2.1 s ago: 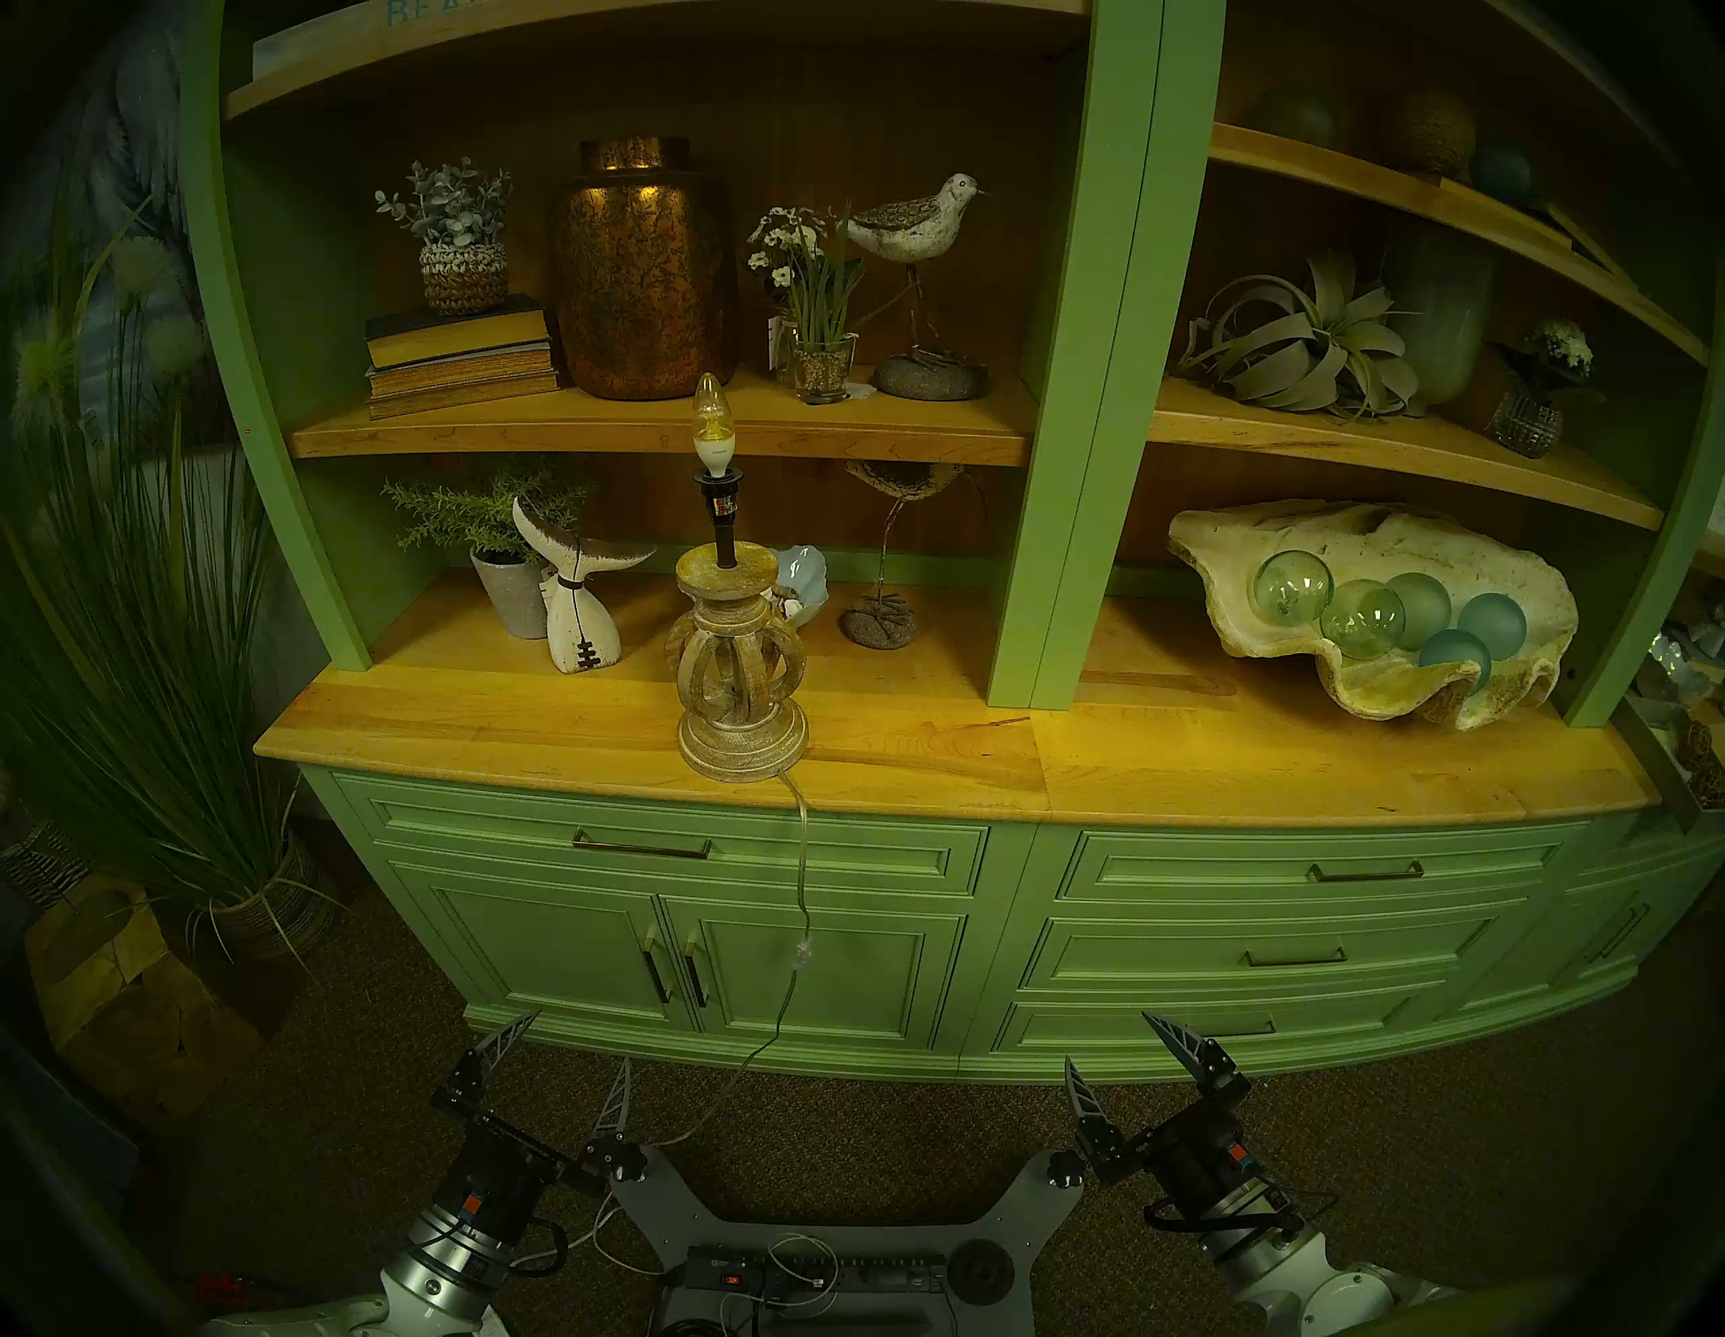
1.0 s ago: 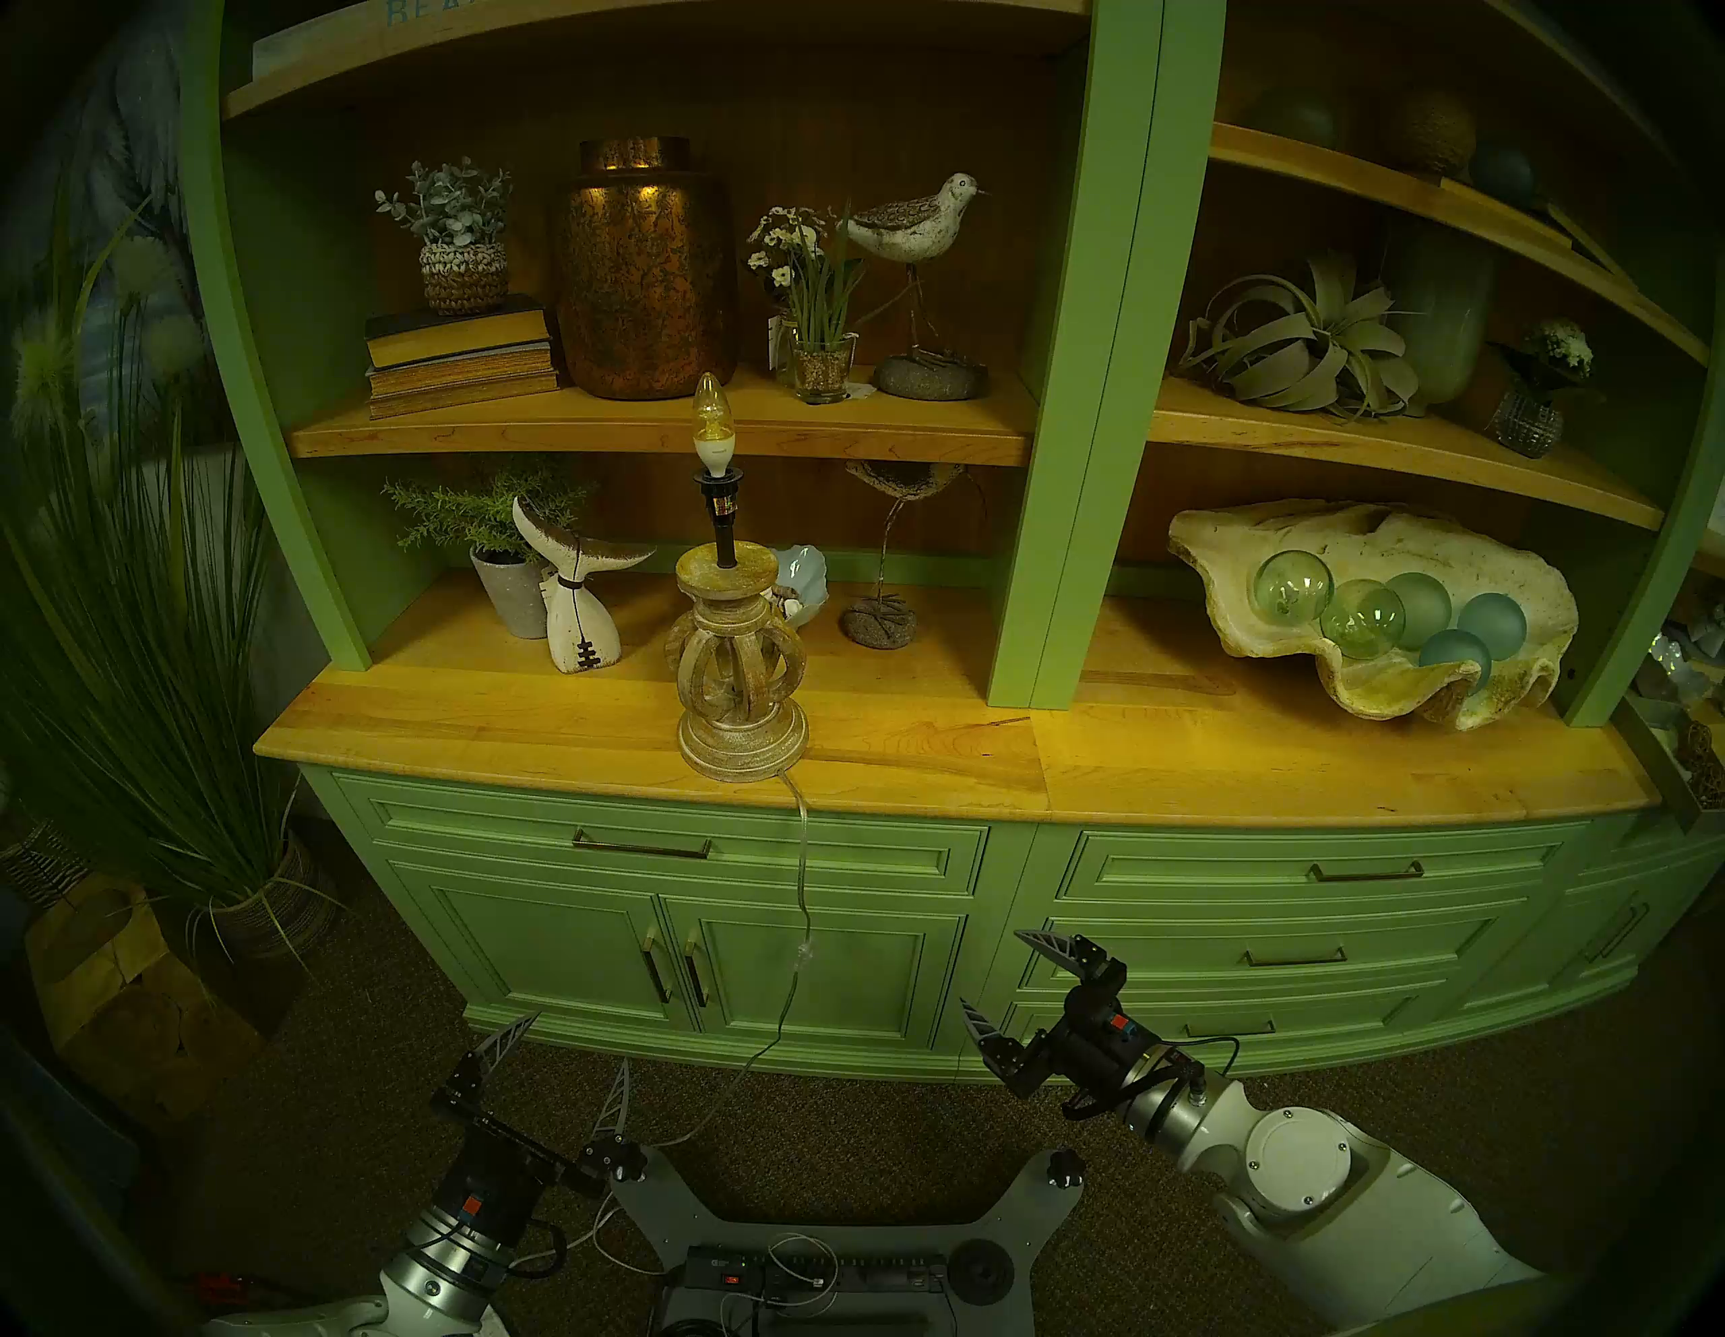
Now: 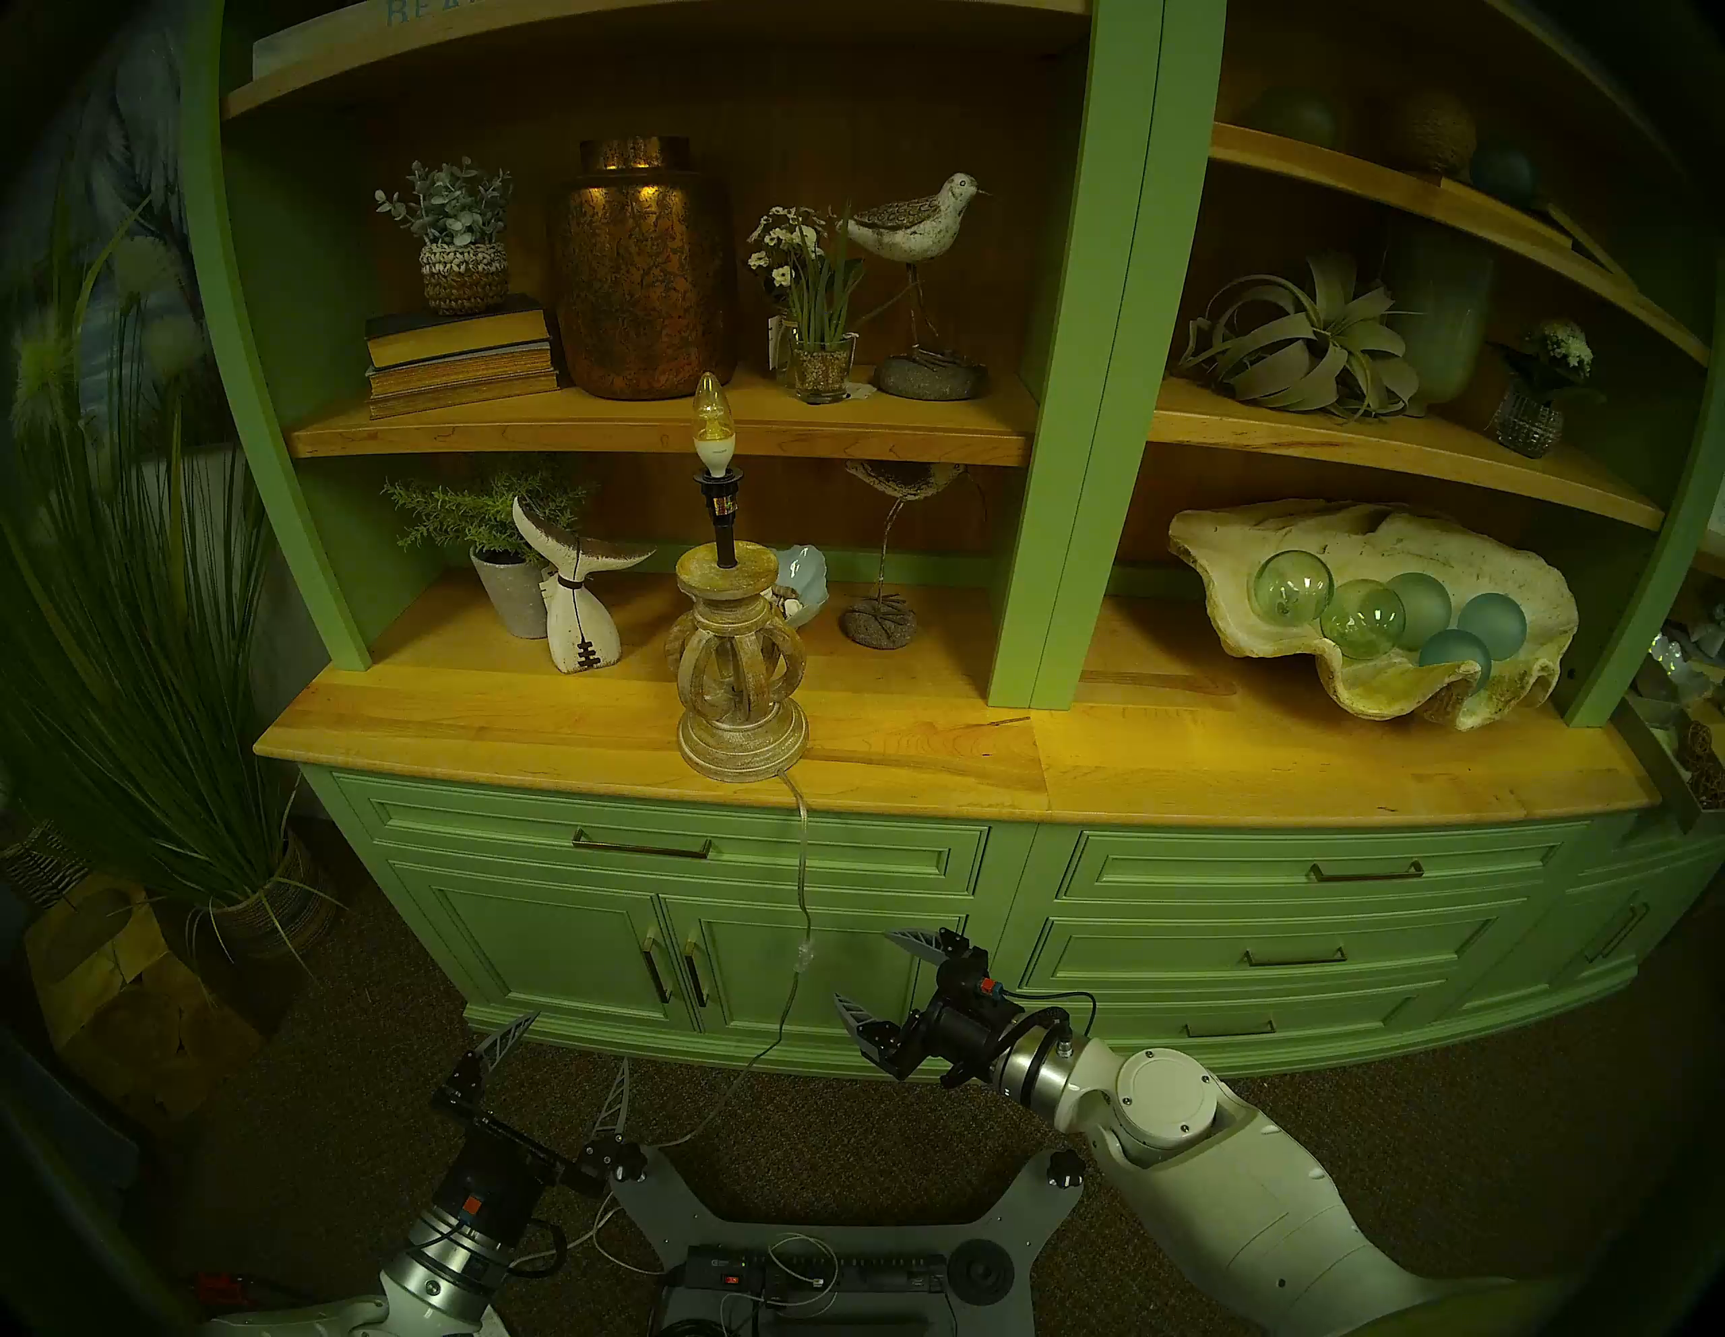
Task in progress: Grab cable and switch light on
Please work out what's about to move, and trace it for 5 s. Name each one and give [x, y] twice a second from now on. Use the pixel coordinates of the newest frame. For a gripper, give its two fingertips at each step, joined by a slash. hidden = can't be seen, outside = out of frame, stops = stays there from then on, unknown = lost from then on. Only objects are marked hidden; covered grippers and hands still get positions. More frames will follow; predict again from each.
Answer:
clear lamp cable with inline switch: [801, 960] [801, 960] [801, 960] [801, 960] [801, 960] [801, 960] [801, 960] [798, 960] [786, 964] [774, 966] [762, 958]
robot's right gripper: [915, 946]/[869, 1002] [893, 924]/[849, 974] [867, 936]/[834, 978] [856, 923]/[833, 952] [854, 925]/[827, 959] [835, 929]/[817, 952] [829, 923]/[796, 970] [824, 907]/[789, 953] [808, 933]/[777, 979] [792, 948]/[783, 963] [773, 939]/[772, 941]

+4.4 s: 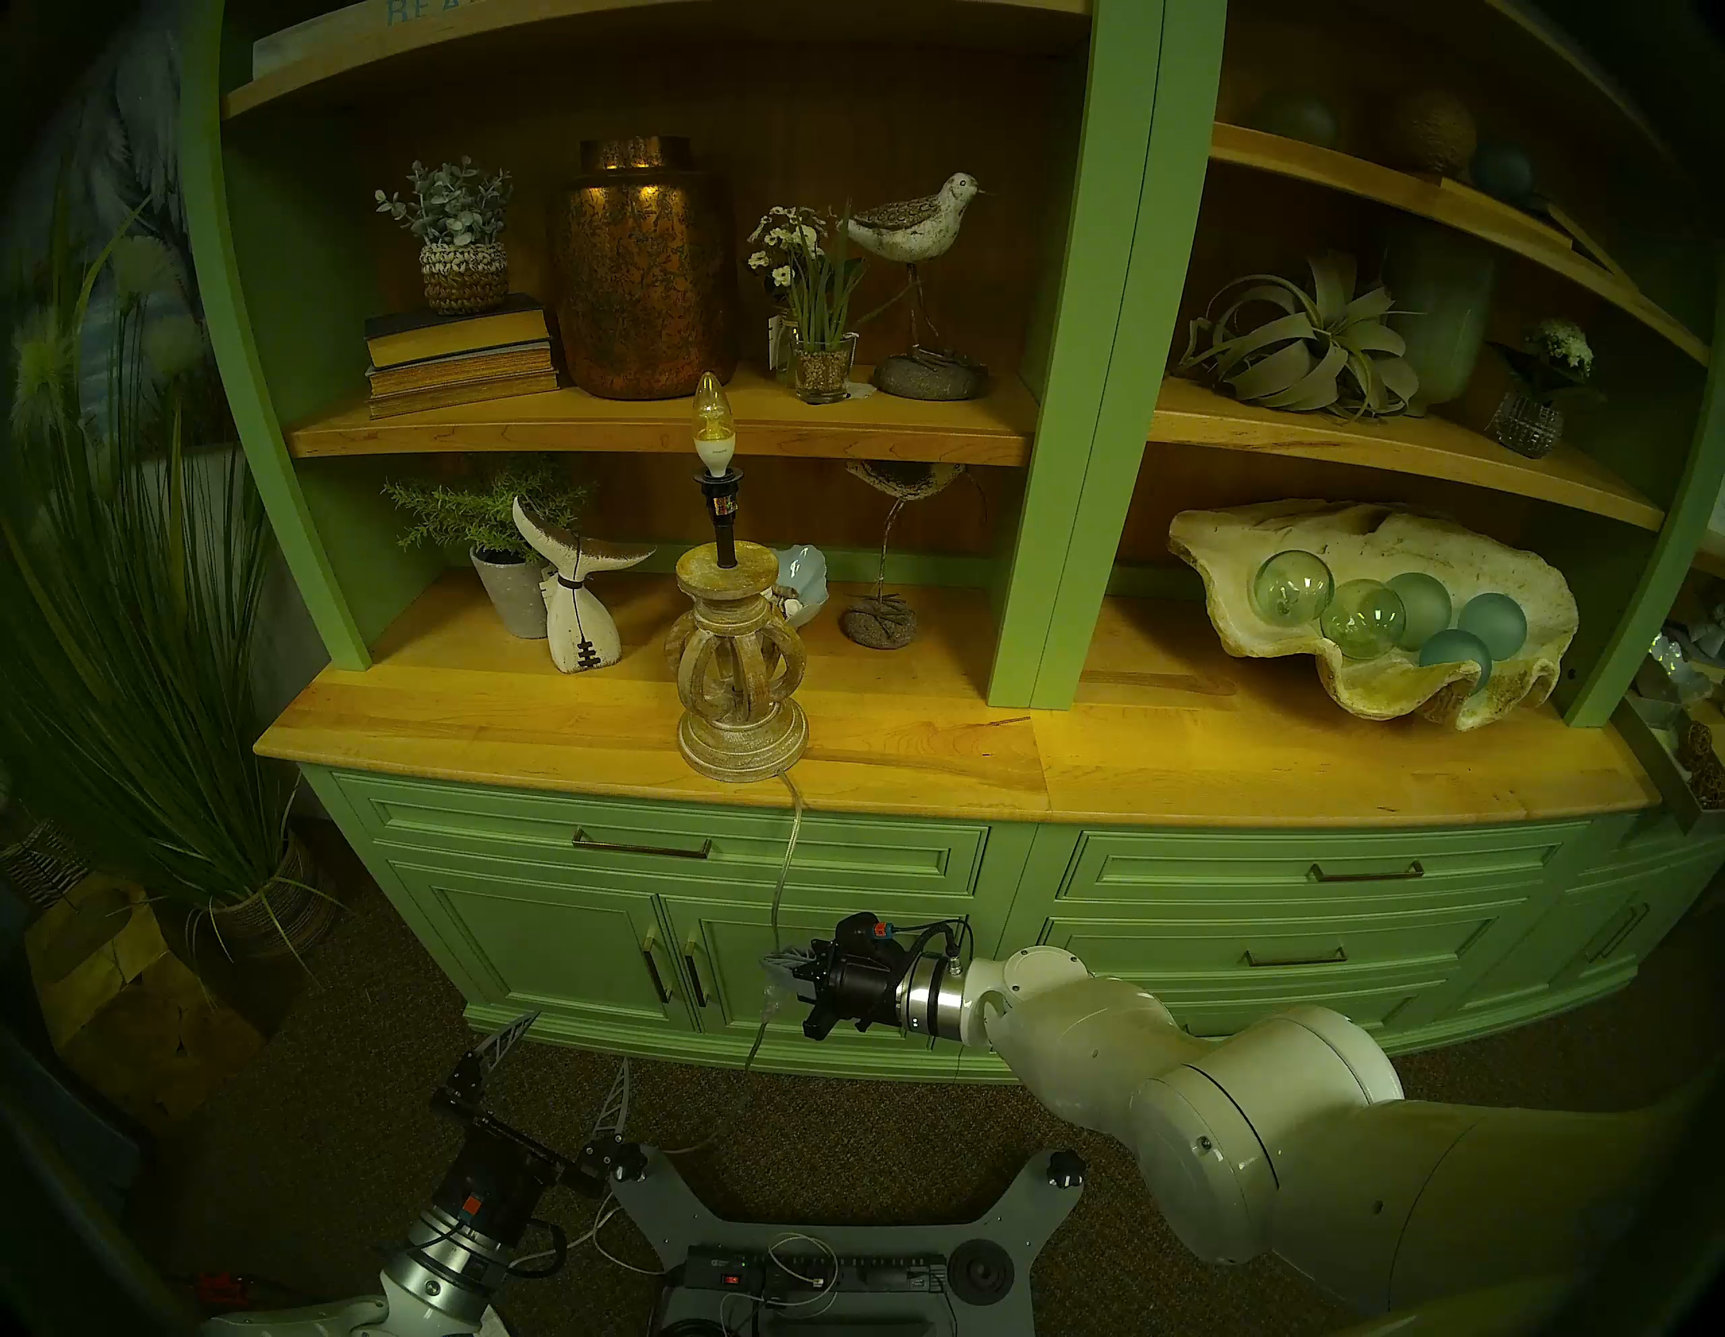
clear lamp cable with inline switch: [776, 968] [765, 960] [753, 952] [741, 943] [757, 950] [774, 956] [790, 962] [787, 969] [779, 981] [769, 990] [761, 979]
robot's right gripper: [795, 945]/[781, 966] [776, 945]/[776, 946] [783, 880]/[782, 882] [767, 873]/[766, 874] [772, 896]/[771, 897] [777, 886]/[754, 954] [784, 890]/[764, 957] [783, 896]/[767, 972] [778, 900]/[766, 983] [778, 928]/[778, 931] [776, 887]/[776, 889]

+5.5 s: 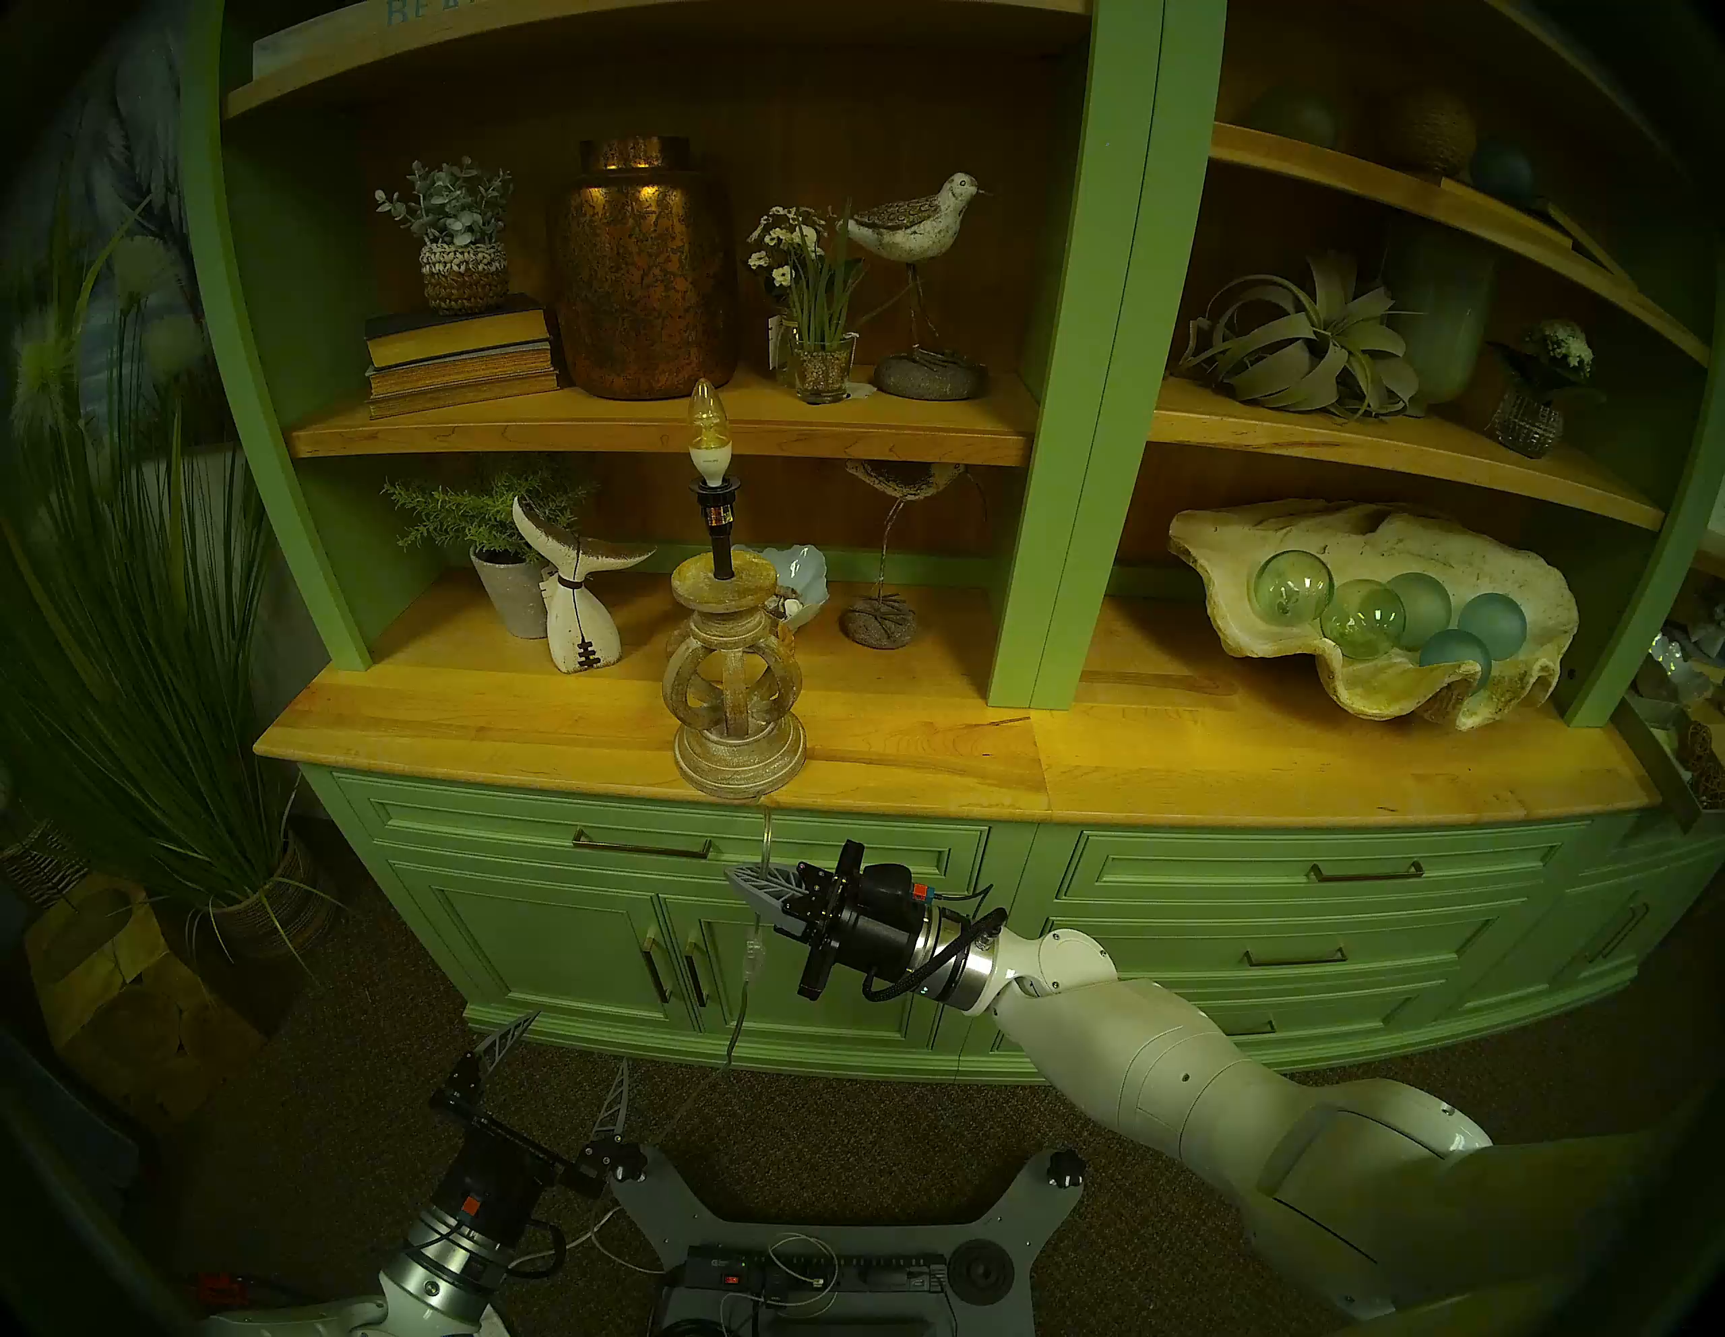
robot's left gripper: [502, 1043]/[587, 1088] [502, 1043]/[587, 1088] [503, 1043]/[587, 1088] [588, 1053]/[659, 1123] [625, 1002]/[688, 1071] [652, 948]/[715, 1007] [676, 953]/[747, 996] [663, 965]/[736, 1004] [668, 953]/[741, 987] [693, 939]/[765, 971] [693, 940]/[765, 972]

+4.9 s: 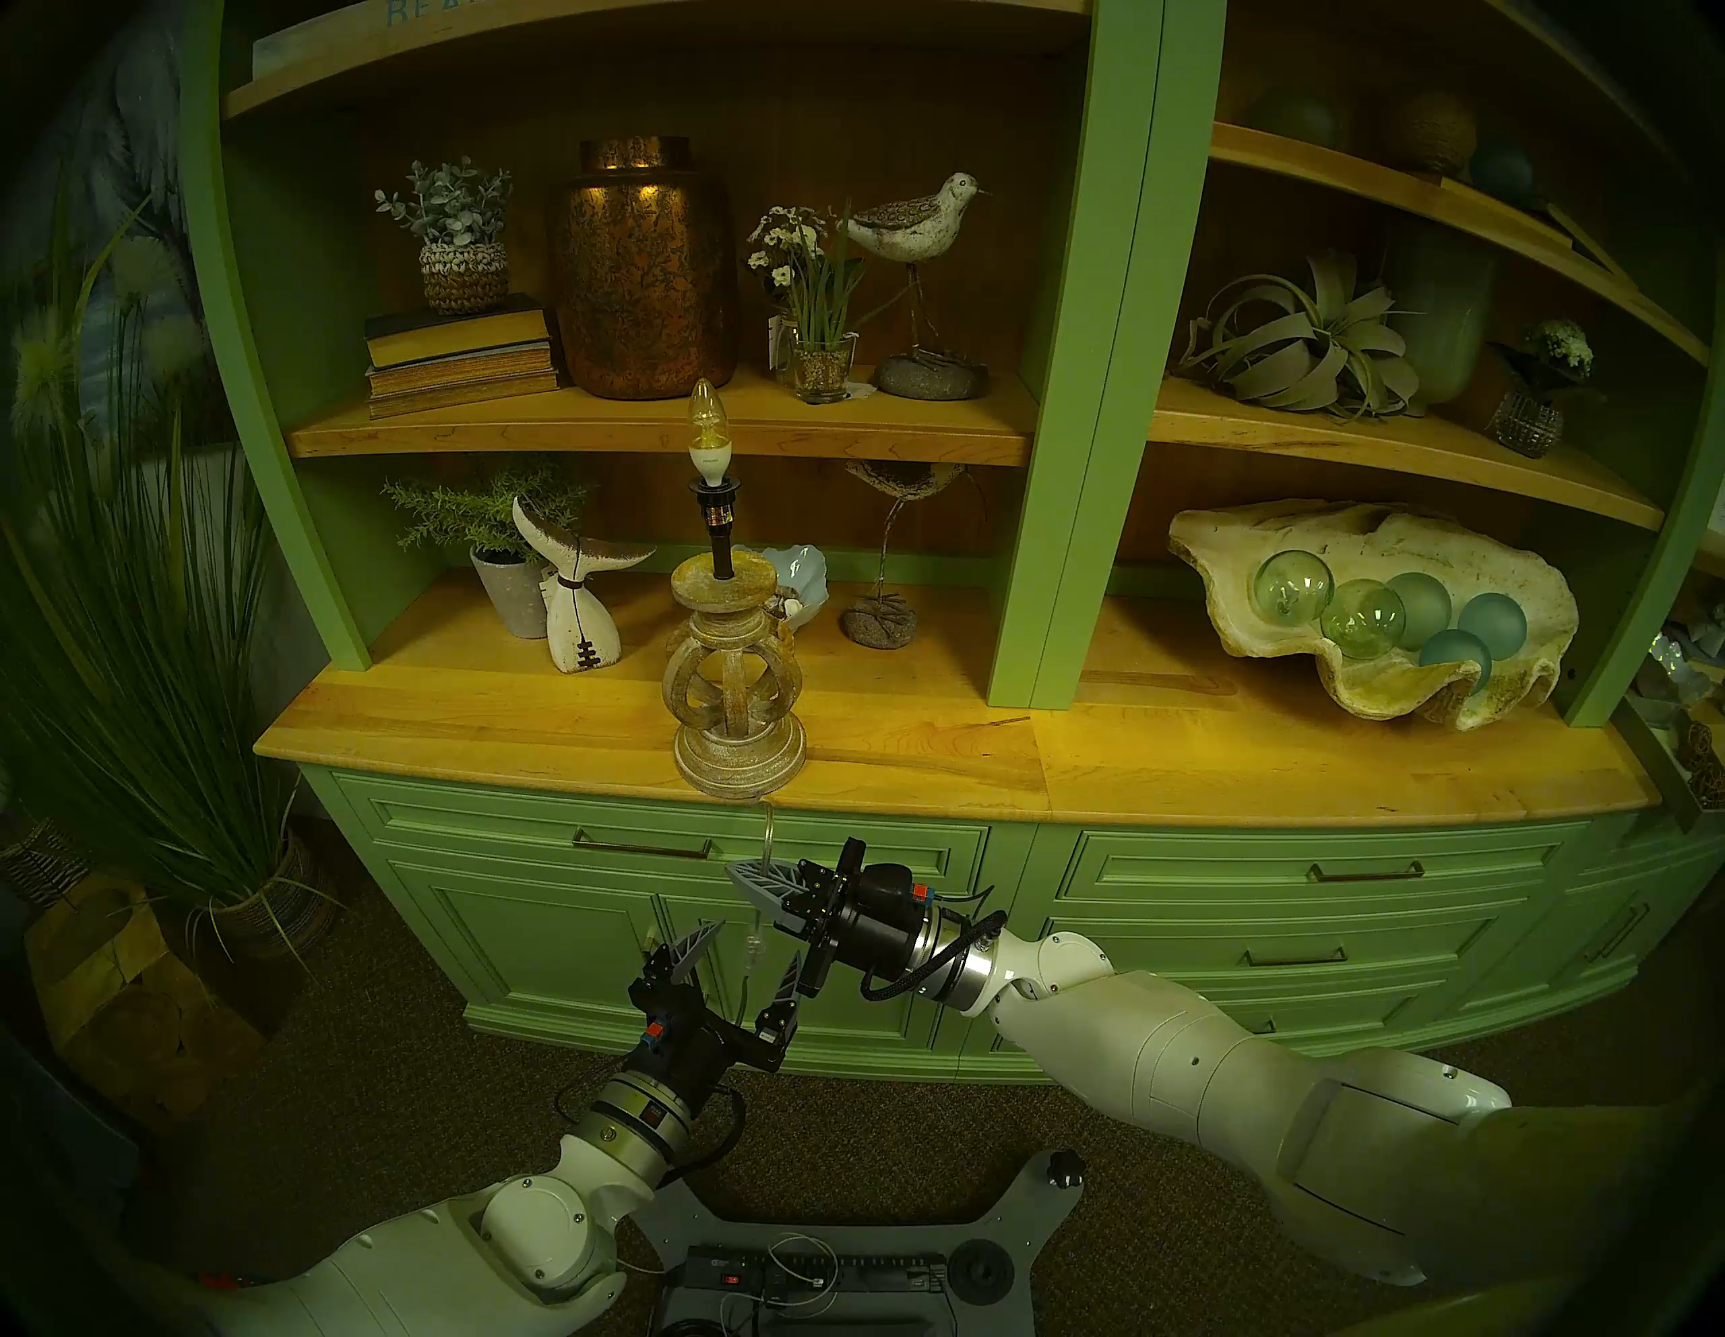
robot's left gripper: [693, 939]/[766, 971] [696, 943]/[761, 973] [713, 935]/[763, 958] [738, 943]/[743, 945] [712, 933]/[772, 962] [729, 945]/[752, 955] [733, 955]/[745, 960] [723, 949]/[753, 962] [736, 955]/[742, 958] [735, 948]/[741, 951] [708, 938]/[759, 965]

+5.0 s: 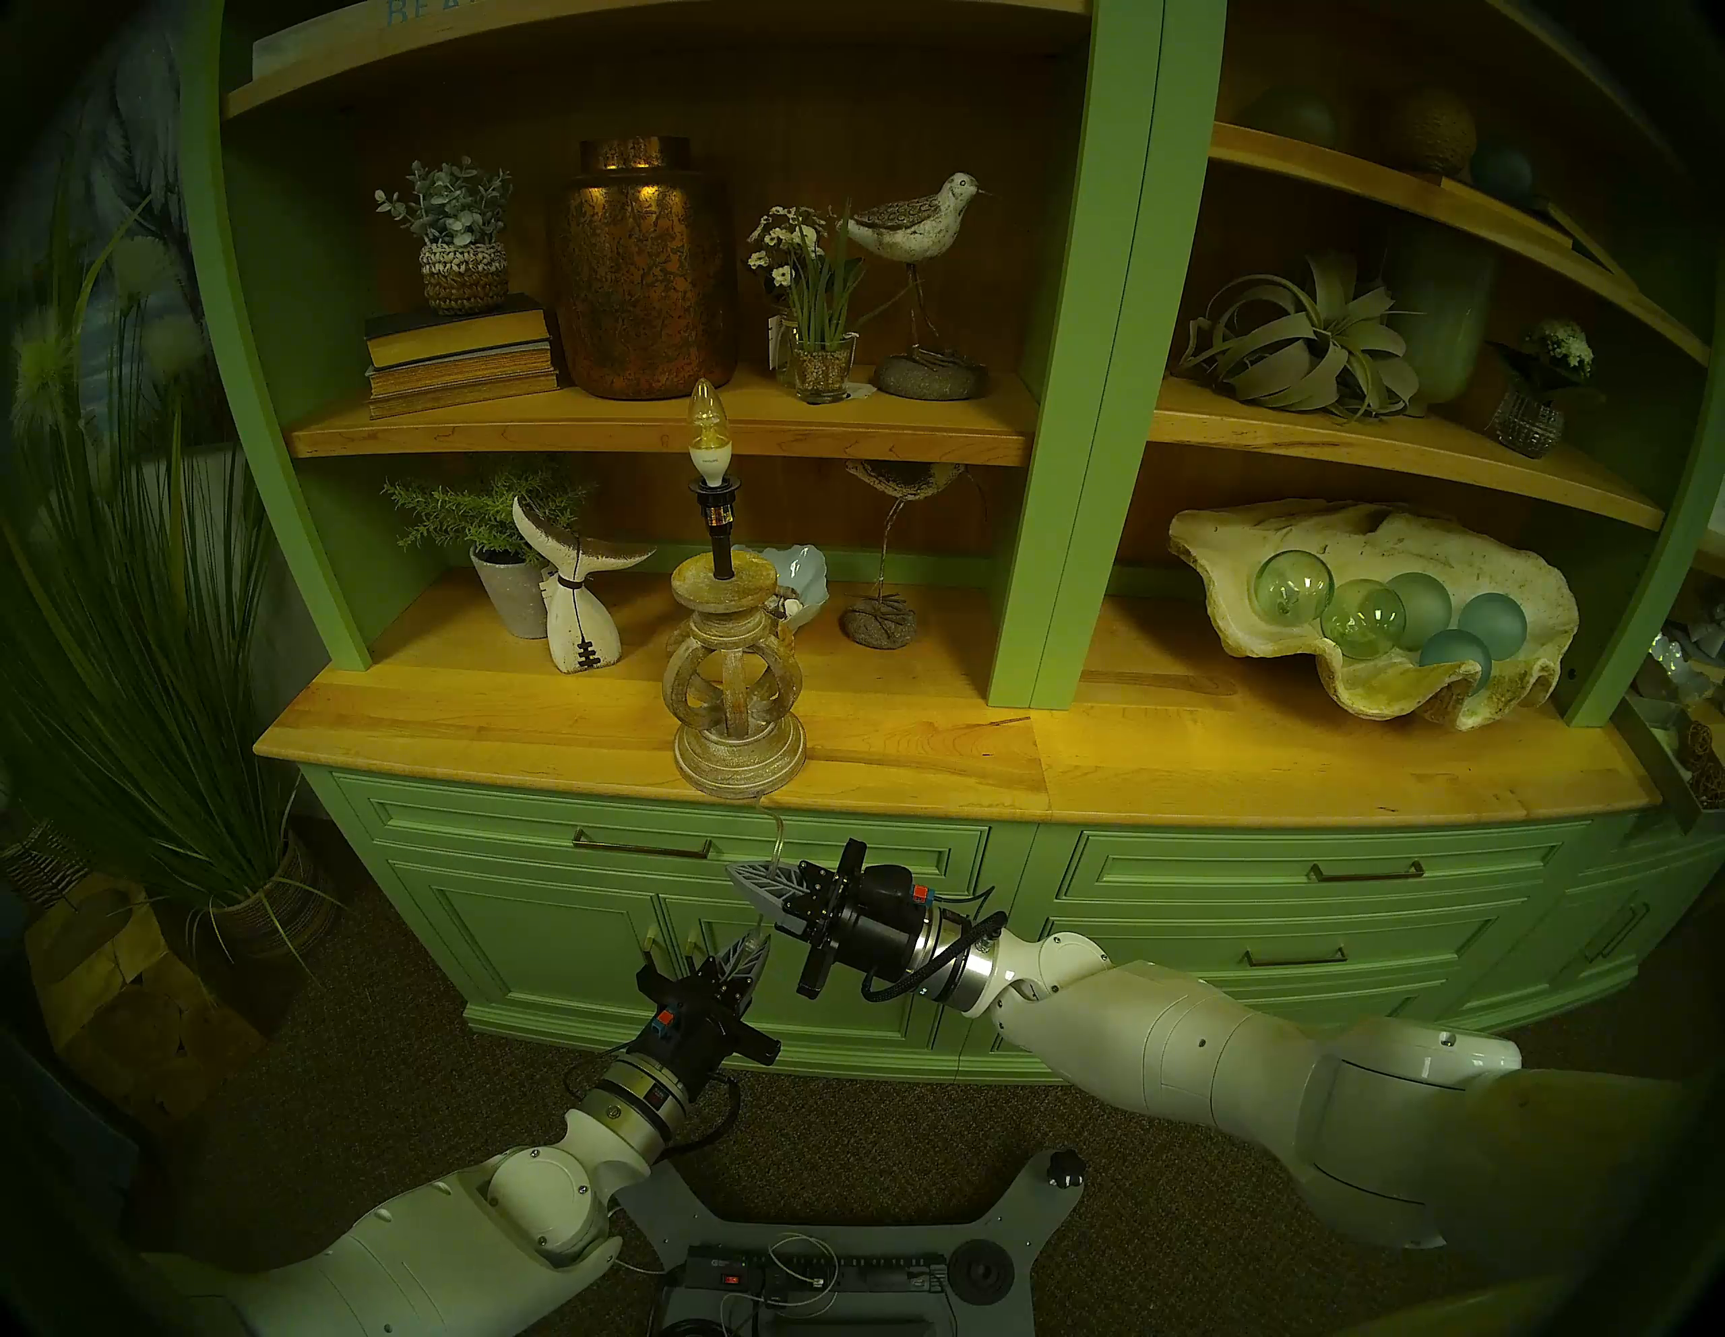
robot's left gripper: [708, 938]/[759, 965] [725, 950]/[728, 951] [697, 948]/[764, 981] [718, 965]/[734, 974] [727, 958]/[730, 960] [702, 941]/[744, 963] [723, 943]/[725, 944] [697, 919]/[759, 953] [697, 917]/[754, 946] [736, 927]/[740, 930] [704, 922]/[769, 961]

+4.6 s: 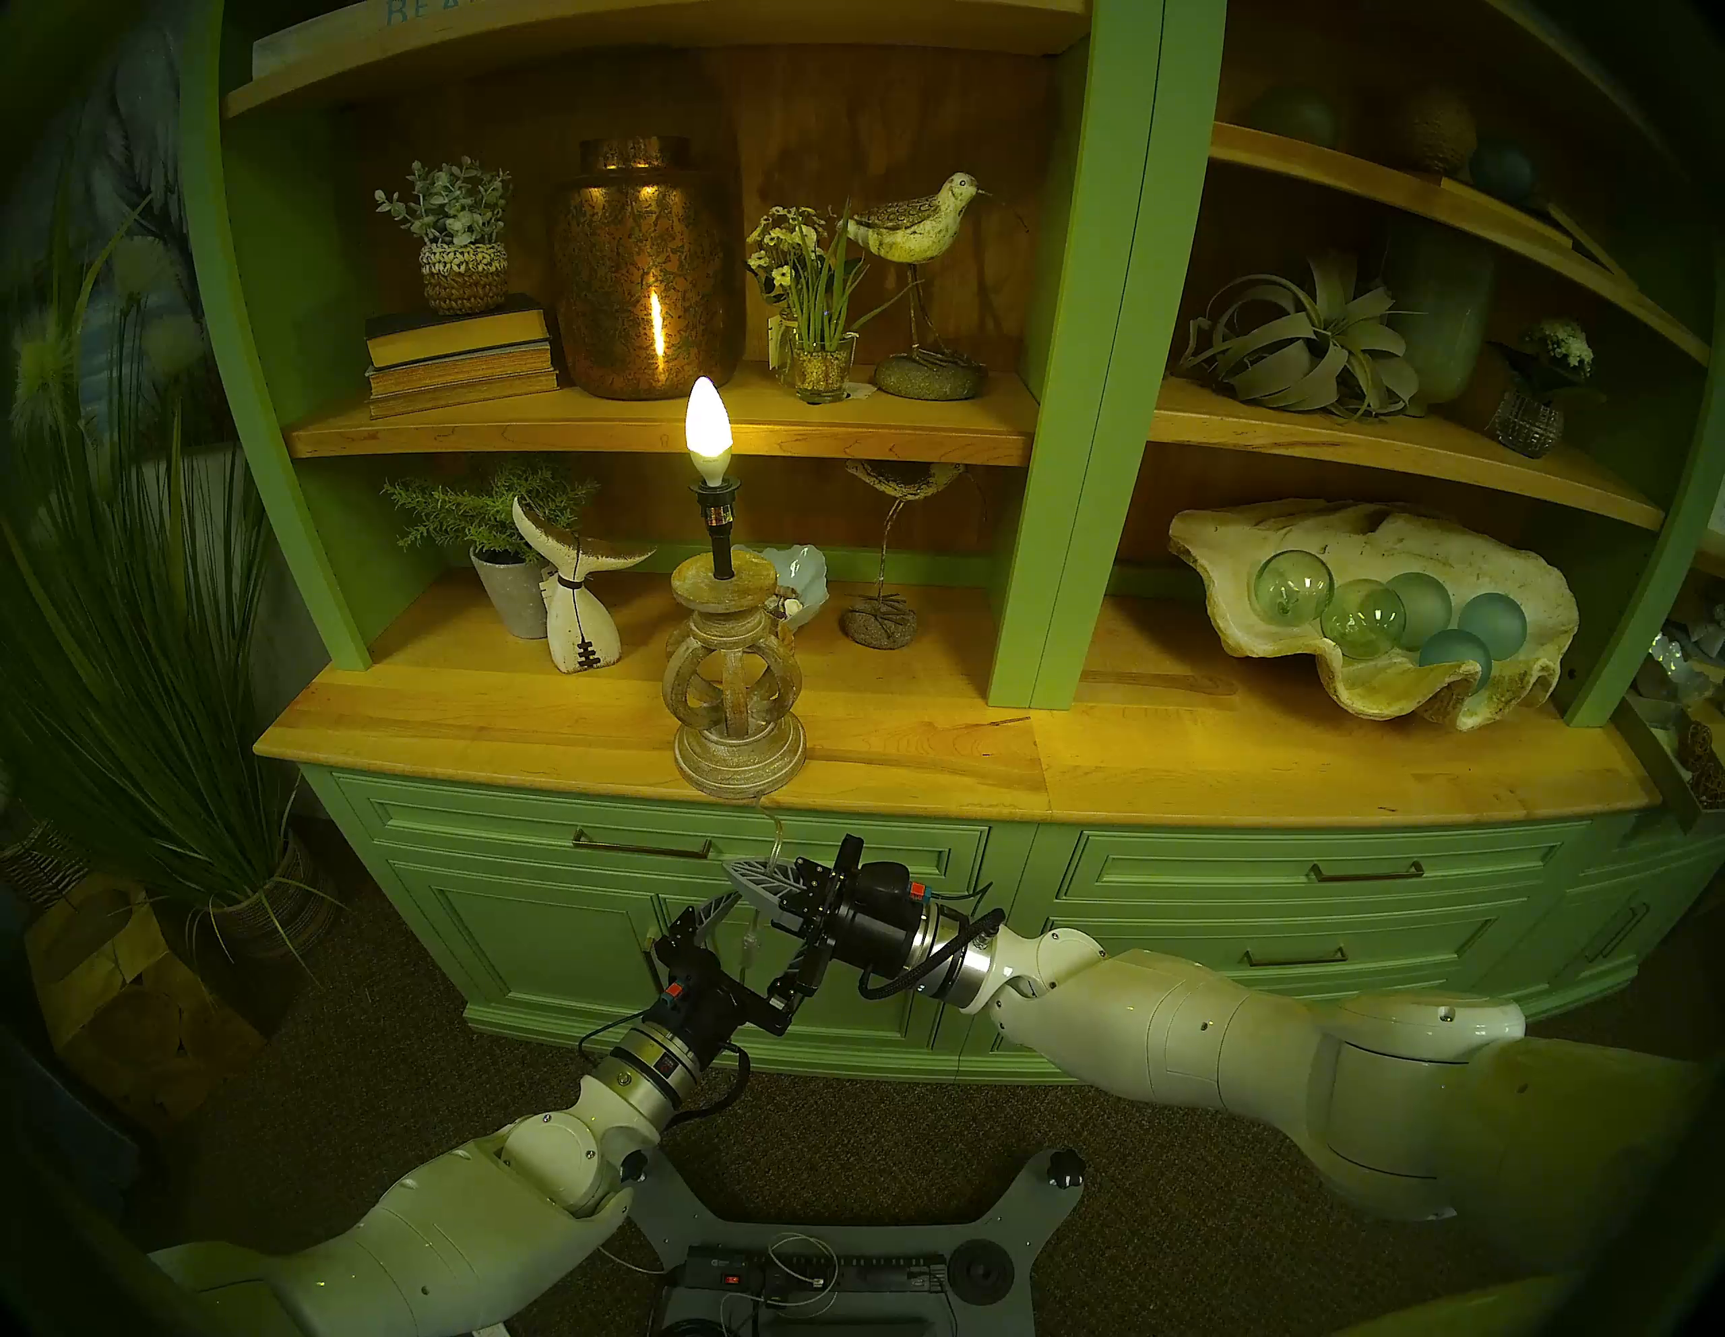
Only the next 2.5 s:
robot's left gripper: [740, 925]/[744, 928] [694, 936]/[759, 975] [608, 986]/[676, 1019] [536, 1015]/[608, 1042] [495, 1045]/[566, 1073] [470, 1046]/[539, 1072]

